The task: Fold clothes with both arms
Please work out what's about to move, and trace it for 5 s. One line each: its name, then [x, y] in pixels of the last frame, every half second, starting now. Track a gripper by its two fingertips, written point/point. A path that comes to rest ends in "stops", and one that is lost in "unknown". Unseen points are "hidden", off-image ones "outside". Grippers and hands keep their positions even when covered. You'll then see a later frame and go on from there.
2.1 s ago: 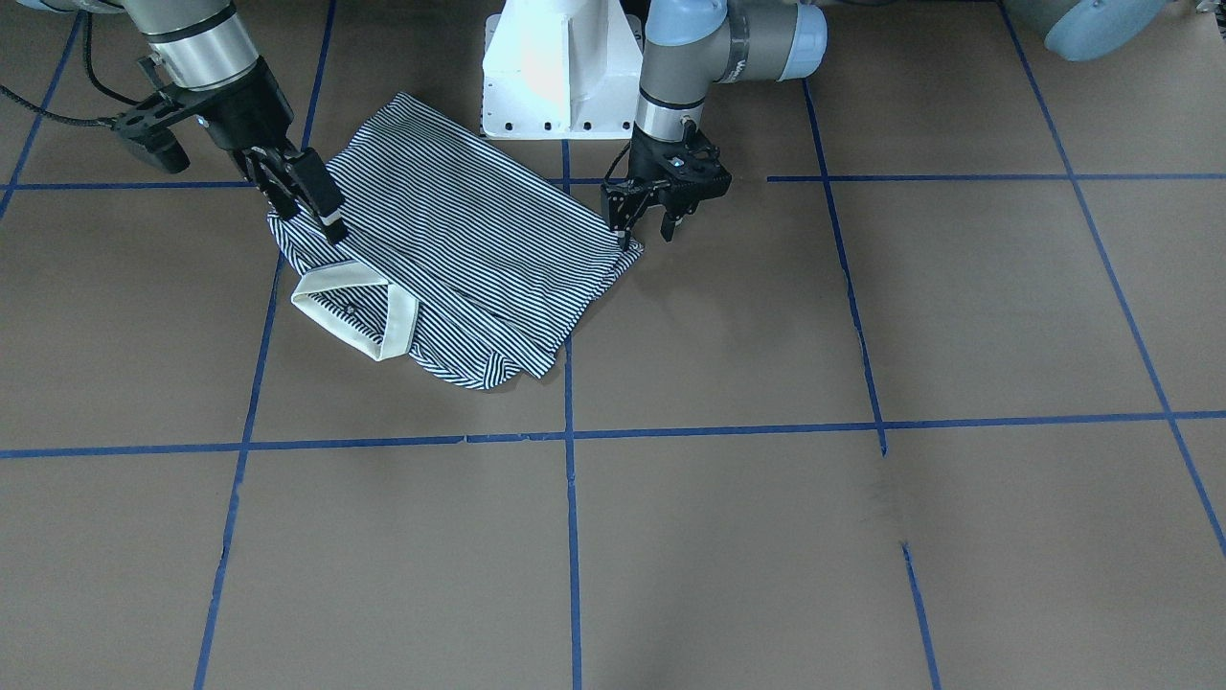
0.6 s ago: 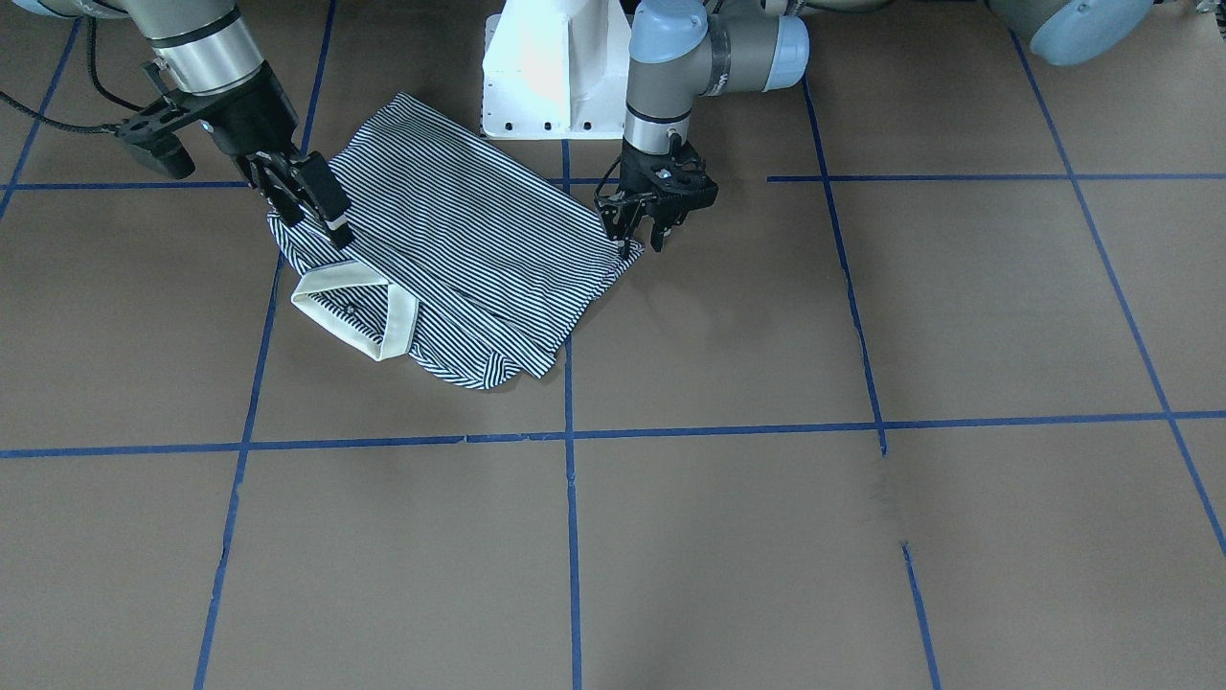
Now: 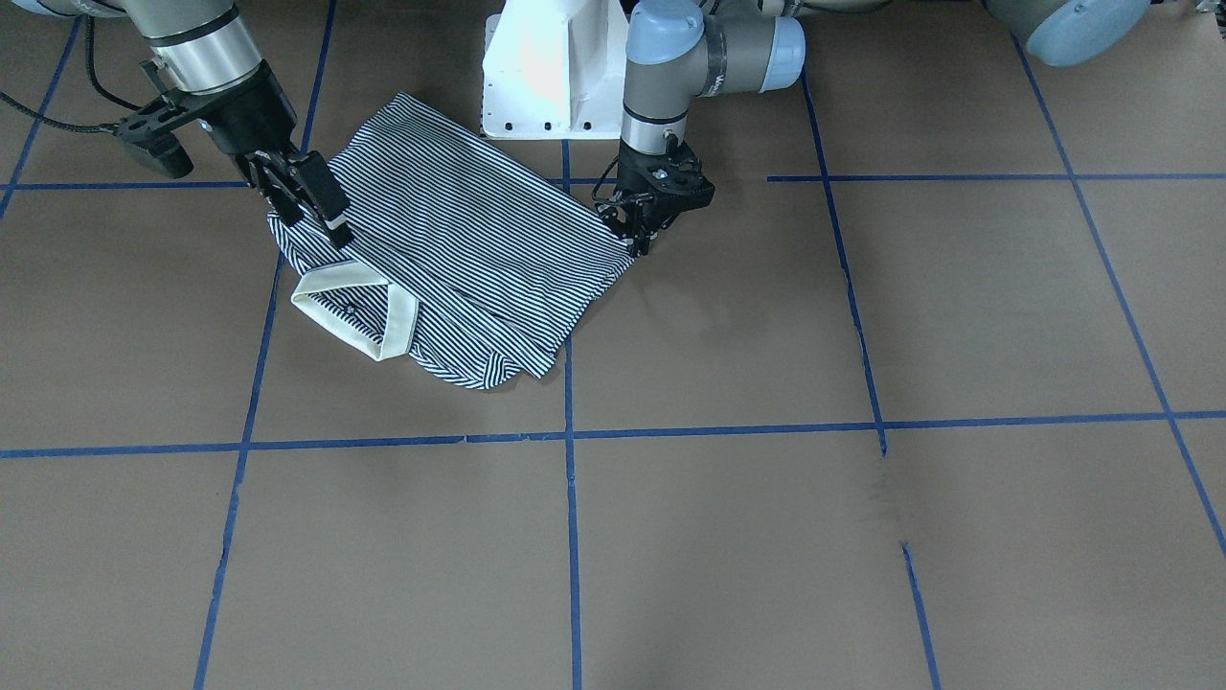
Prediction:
striped shirt with white collar: [454, 247] [487, 272] [520, 297] [553, 331] [586, 373] [600, 391] stops
robot's left gripper: [646, 252]/[627, 257] [642, 256]/[641, 257] [694, 316]/[693, 316] [728, 462]/[727, 462] [762, 553]/[746, 555] [765, 515]/[722, 516] [764, 505]/[721, 505] [785, 504]/[742, 503] [837, 487]/[793, 483] [846, 476]/[803, 471] [851, 471]/[807, 466]
robot's right gripper: [345, 245]/[299, 224] [343, 246]/[298, 226] [341, 248]/[295, 227] [339, 249]/[294, 228] [346, 252]/[301, 232] [346, 269]/[300, 247] [361, 289]/[314, 267] [414, 278]/[362, 260] [486, 275]/[431, 258] [540, 265]/[483, 254] [555, 251]/[493, 248]

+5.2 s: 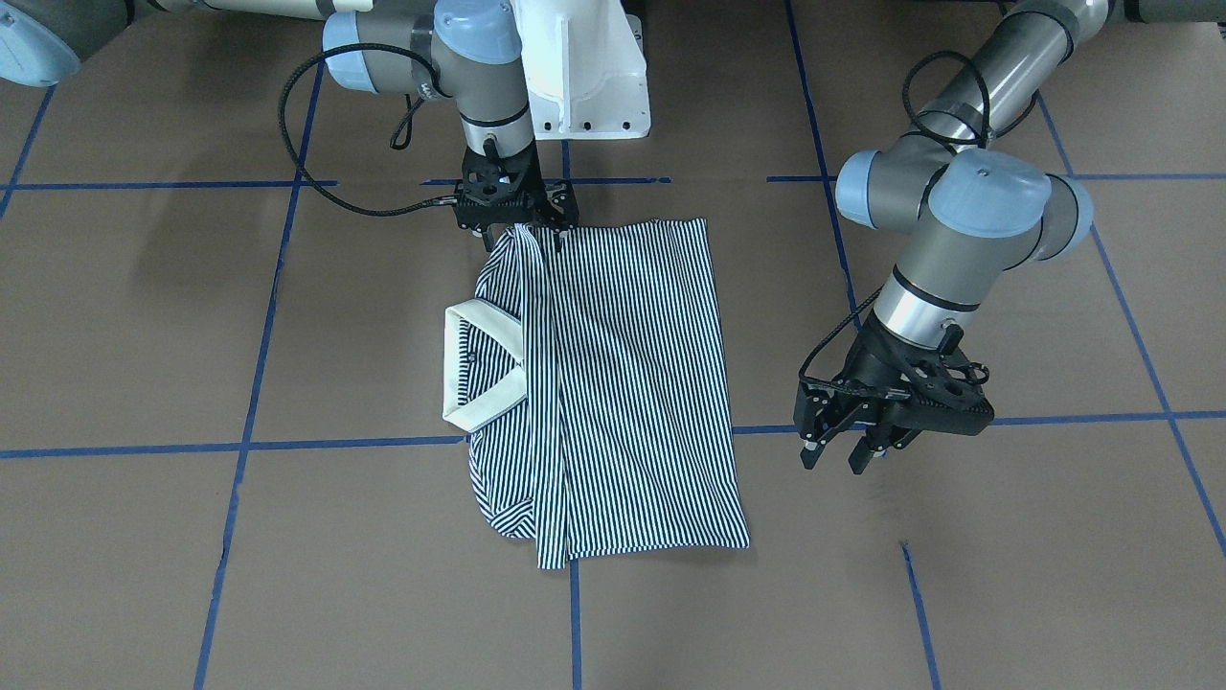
robot's right gripper: [558, 249]/[495, 250] [556, 247]/[494, 249] [549, 243]/[487, 244] [548, 242]/[492, 243] [538, 244]/[500, 244] [529, 245]/[500, 244] [527, 243]/[503, 240] [519, 239]/[499, 236] stops

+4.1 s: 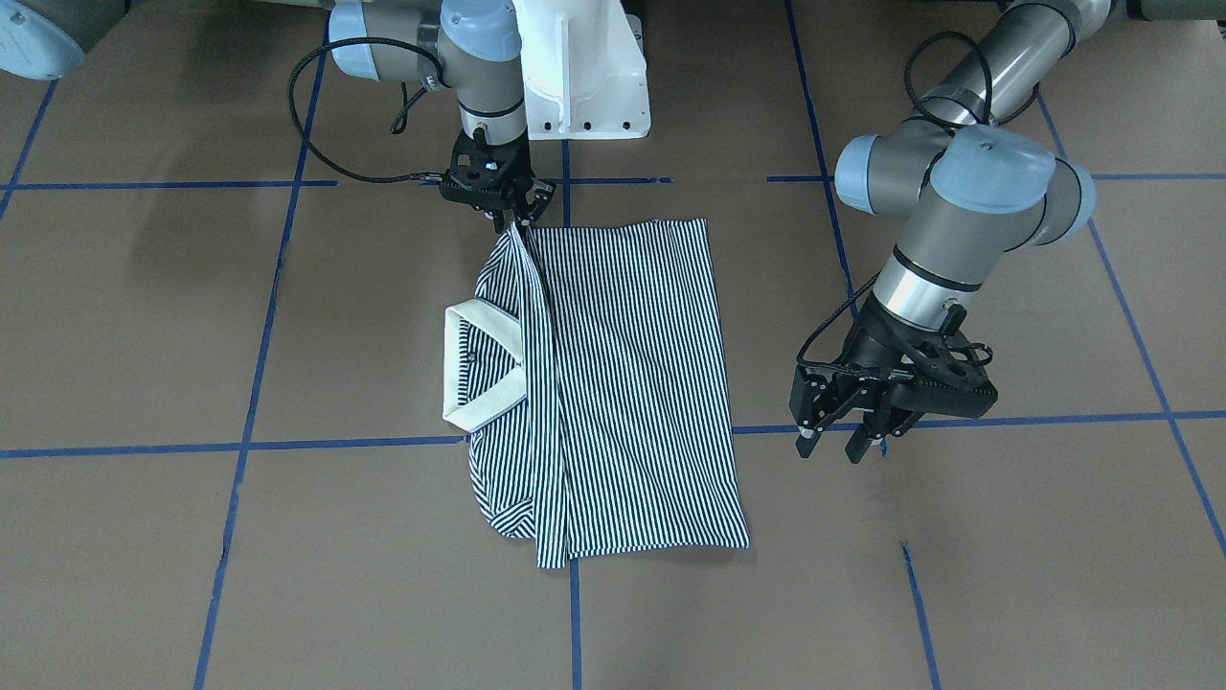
robot's left gripper: [849, 459]/[803, 453] [849, 454]/[802, 450] [849, 451]/[802, 447] [848, 451]/[802, 447] [848, 450]/[801, 446] [847, 449]/[801, 446] [845, 448]/[799, 444] [815, 431]/[771, 430] [767, 399]/[724, 396] [745, 379]/[703, 375] [729, 343]/[691, 342]
robot's right gripper: [521, 233]/[502, 230] [518, 233]/[508, 231] [515, 234]/[509, 233] [520, 236]/[500, 233] [519, 239]/[500, 235] [508, 238]/[508, 238] [511, 233]/[510, 233] [511, 228]/[510, 228] [505, 230]/[505, 230] [488, 219]/[488, 219] [484, 221]/[484, 221]

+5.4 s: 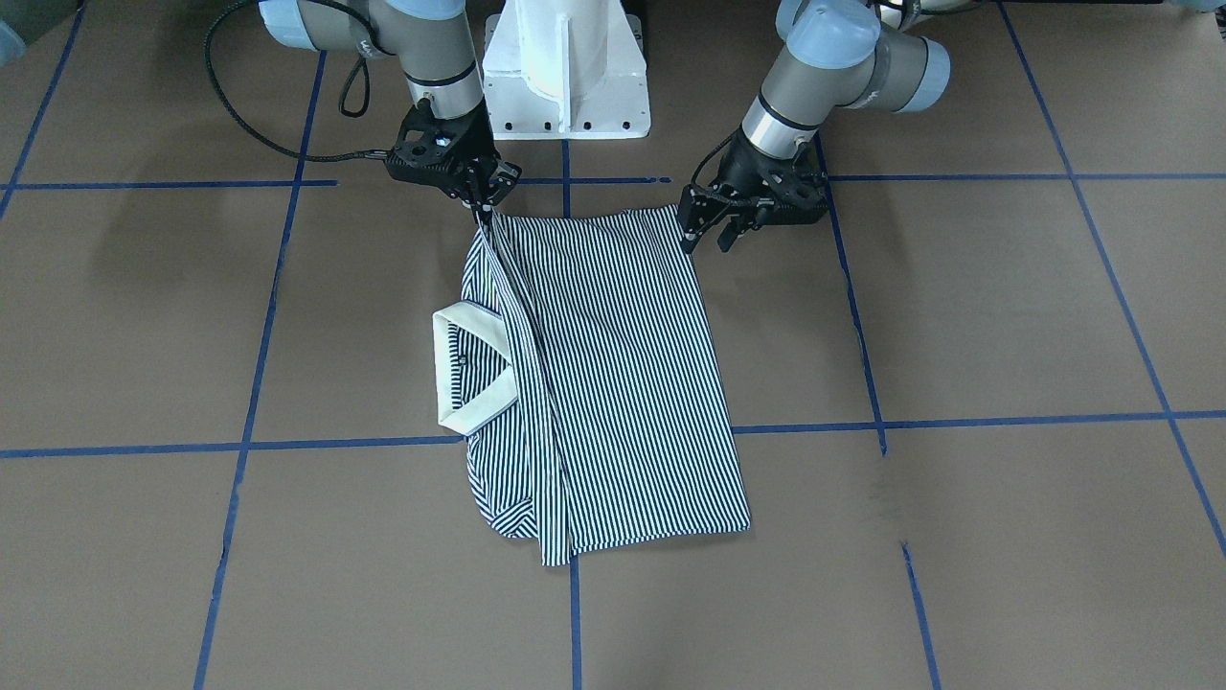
striped shirt with white collar: [594, 383] [594, 383] [594, 383] [593, 378] [589, 356] [585, 333] [583, 333] [591, 361] [599, 393] [595, 405] [594, 411]
robot's left gripper: [719, 254]/[685, 256] [707, 221]/[676, 223] [691, 213]/[663, 215] [684, 215]/[661, 217] [669, 216]/[668, 216] [659, 164]/[658, 164] [661, 191]/[660, 191] [705, 324]/[704, 325] [728, 377]/[727, 377] [730, 417]/[729, 417] [763, 448]/[751, 450]
robot's right gripper: [485, 221]/[484, 221] [485, 221]/[485, 221] [485, 221]/[485, 221] [486, 220]/[486, 220] [486, 220]/[485, 220] [481, 196]/[480, 196] [480, 194]/[479, 194] [502, 330]/[502, 330] [526, 428]/[526, 428] [526, 458]/[525, 458] [510, 480]/[501, 474]

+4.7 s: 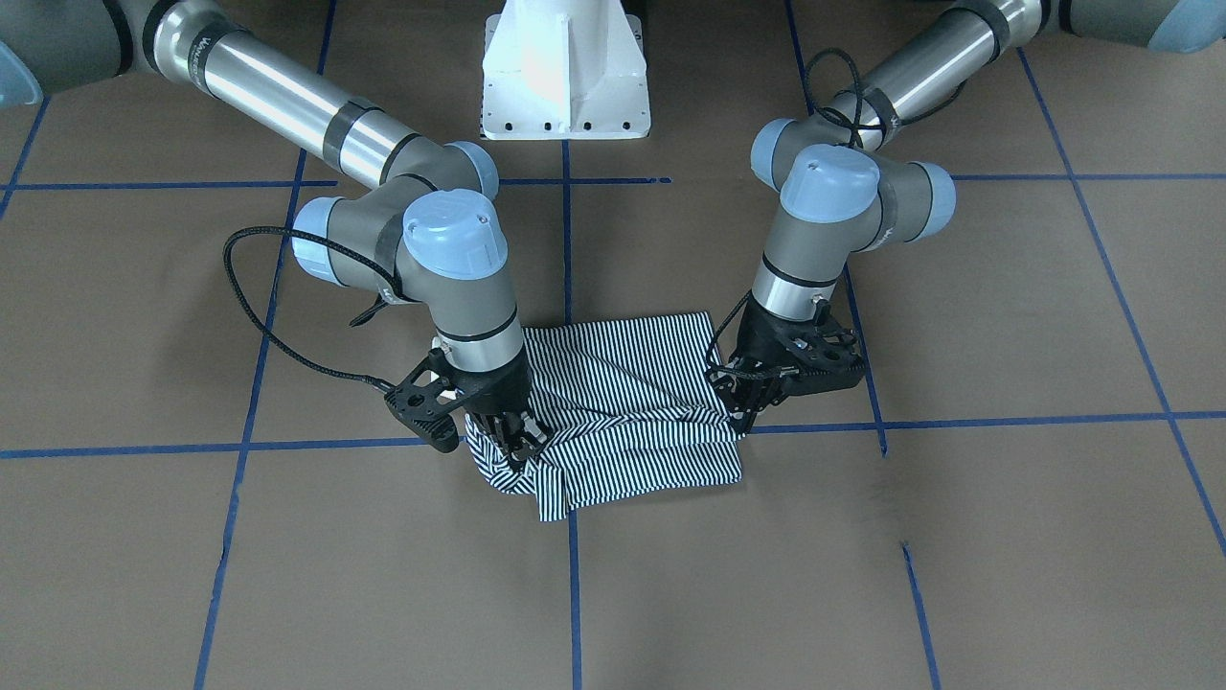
robot's left gripper: [739, 429]/[738, 429] [776, 452]/[745, 457] [746, 445]/[713, 450] [669, 393]/[669, 393] [655, 403]/[654, 403] [661, 471]/[661, 471] [707, 566]/[706, 566] [840, 564]/[839, 564] [1092, 541]/[1088, 539] outside outside
robot's right gripper: [518, 464]/[518, 464] [512, 493]/[490, 478] [486, 540]/[433, 498] [466, 530]/[410, 492] [453, 513]/[398, 478] [443, 509]/[389, 474] [434, 493]/[381, 459] [321, 516]/[261, 487] [44, 526]/outside outside outside

